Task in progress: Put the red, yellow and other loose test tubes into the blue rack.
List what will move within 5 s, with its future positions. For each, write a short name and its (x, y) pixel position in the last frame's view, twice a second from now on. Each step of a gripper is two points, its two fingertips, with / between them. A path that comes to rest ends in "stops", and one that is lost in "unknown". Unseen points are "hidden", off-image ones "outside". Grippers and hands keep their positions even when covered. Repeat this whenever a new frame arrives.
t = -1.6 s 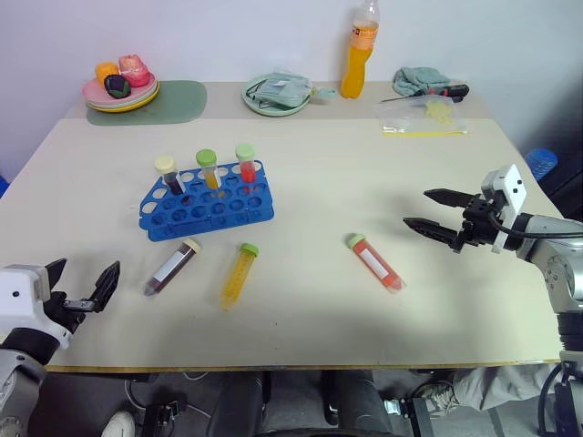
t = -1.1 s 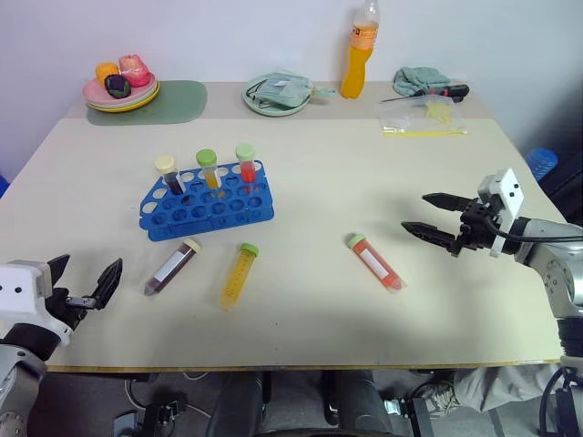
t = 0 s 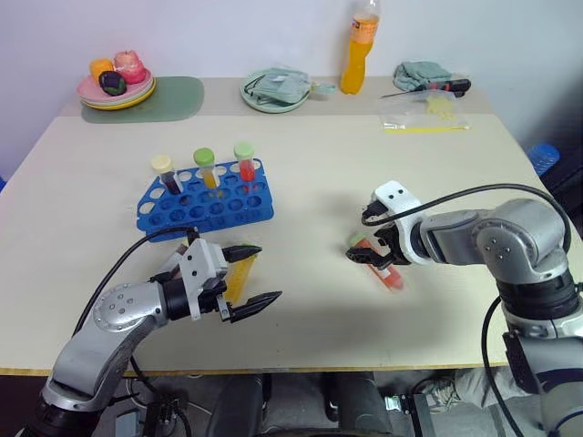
red test tube with green cap and white label: (375, 263) (364, 251) (353, 239) (279, 182) (231, 168) (236, 175) (240, 171) (250, 188) (249, 188) (252, 187) (254, 187)
yellow test tube with green cap: (238, 276) (235, 278) (231, 280) (230, 278) (229, 277) (229, 277) (229, 277) (230, 277) (231, 277) (231, 275) (223, 258)
left gripper: (262, 249)/(282, 292) (260, 244)/(282, 286) (257, 240)/(282, 280) (195, 225)/(231, 249) (142, 209)/(188, 223) (144, 205)/(189, 218) (144, 215)/(189, 228) (157, 203)/(200, 222) (172, 196)/(246, 242) (205, 265)/(246, 280) (210, 254)/(232, 259)
right gripper: (374, 233)/(346, 253) (368, 230)/(346, 248) (362, 228)/(345, 243) (292, 180)/(272, 193) (240, 166)/(221, 177) (244, 171)/(226, 182) (248, 170)/(231, 181) (267, 160)/(240, 189) (308, 207)/(299, 252) (317, 228)/(316, 278) (311, 228)/(309, 278)

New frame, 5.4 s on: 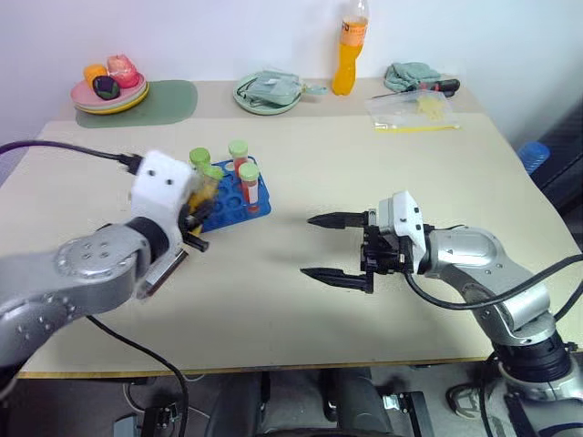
yellow test tube with green cap: (202, 201) (204, 166) (219, 179) (224, 177) (222, 178) (222, 182) (218, 195) (211, 196) (206, 197) (206, 198) (210, 196)
dark brown test tube with cream cap and white label: (165, 269) (173, 267) (175, 266) (175, 266) (175, 266) (173, 265) (169, 268) (163, 269) (158, 272) (160, 272) (143, 235)
left gripper: (191, 198)/(212, 204) (192, 159)/(215, 160) (209, 172)/(229, 173) (215, 169)/(235, 171) (212, 171)/(232, 172) (213, 176)/(232, 177) (196, 178)/(241, 184) (136, 197)/(182, 217) (140, 235)/(181, 259) (153, 257)/(177, 271) (133, 224)/(156, 230)
right gripper: (307, 220)/(300, 269) (306, 198)/(285, 233) (310, 199)/(288, 232) (308, 198)/(286, 233) (308, 200)/(286, 234) (308, 200)/(285, 235) (303, 203)/(281, 239) (302, 202)/(281, 239) (298, 205)/(278, 242) (295, 225)/(280, 266) (292, 234)/(279, 278)

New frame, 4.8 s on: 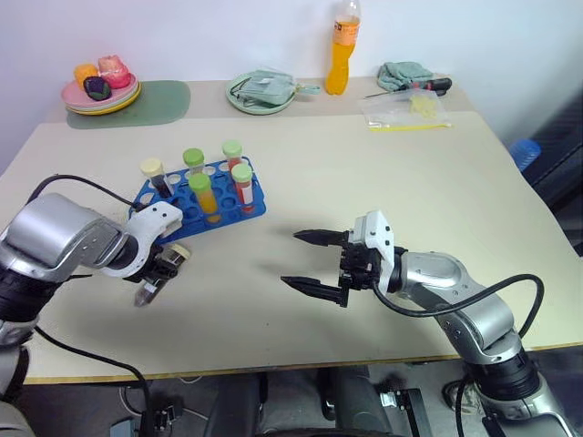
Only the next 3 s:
dark brown test tube with cream cap and white label: (161, 275) (116, 175) (169, 188) (170, 192) (171, 195) (172, 198) (173, 202)
left gripper: (155, 262)/(174, 272) (100, 166)/(128, 166) (157, 179)/(179, 177) (157, 186)/(179, 182) (158, 190)/(179, 186) (161, 193)/(182, 189) (157, 198)/(191, 196)

